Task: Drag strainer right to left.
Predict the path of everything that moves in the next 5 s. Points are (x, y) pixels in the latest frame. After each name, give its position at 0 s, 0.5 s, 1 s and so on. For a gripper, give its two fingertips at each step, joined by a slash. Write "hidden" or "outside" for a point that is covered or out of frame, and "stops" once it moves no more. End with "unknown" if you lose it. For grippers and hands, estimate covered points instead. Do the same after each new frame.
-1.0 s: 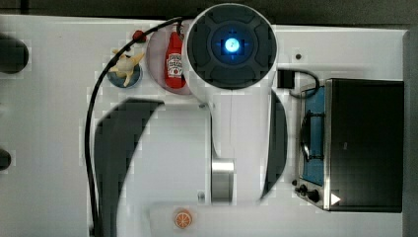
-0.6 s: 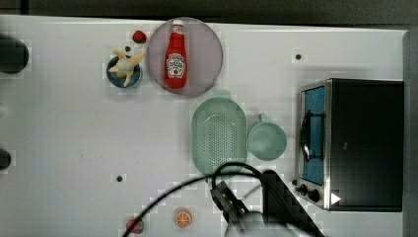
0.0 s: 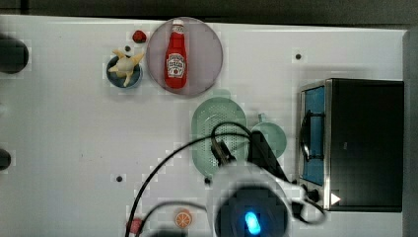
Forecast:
green oval strainer: (219, 136) (219, 136) (219, 136) (217, 136) (214, 136) (195, 137) (176, 139) (160, 138) (136, 136) (108, 136) (99, 139)
gripper: (244, 196)/(224, 158) (217, 184)/(207, 155) (211, 154)/(206, 126) (204, 157)/(202, 131) (197, 156)/(196, 130) (183, 152)/(182, 126) (162, 155)/(161, 129) (145, 158)/(144, 131) (125, 150)/(126, 124) (103, 149)/(105, 123) (82, 153)/(84, 127)

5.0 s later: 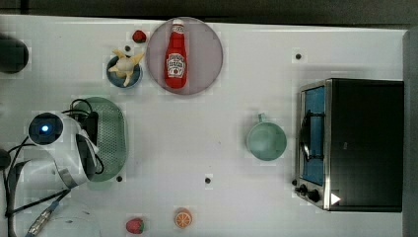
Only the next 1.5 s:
green oval strainer: (98, 139) (87, 138) hidden hidden
gripper: (81, 153)/(83, 127) (75, 152)/(75, 126) (87, 157)/(86, 129) (113, 105)/(96, 69)

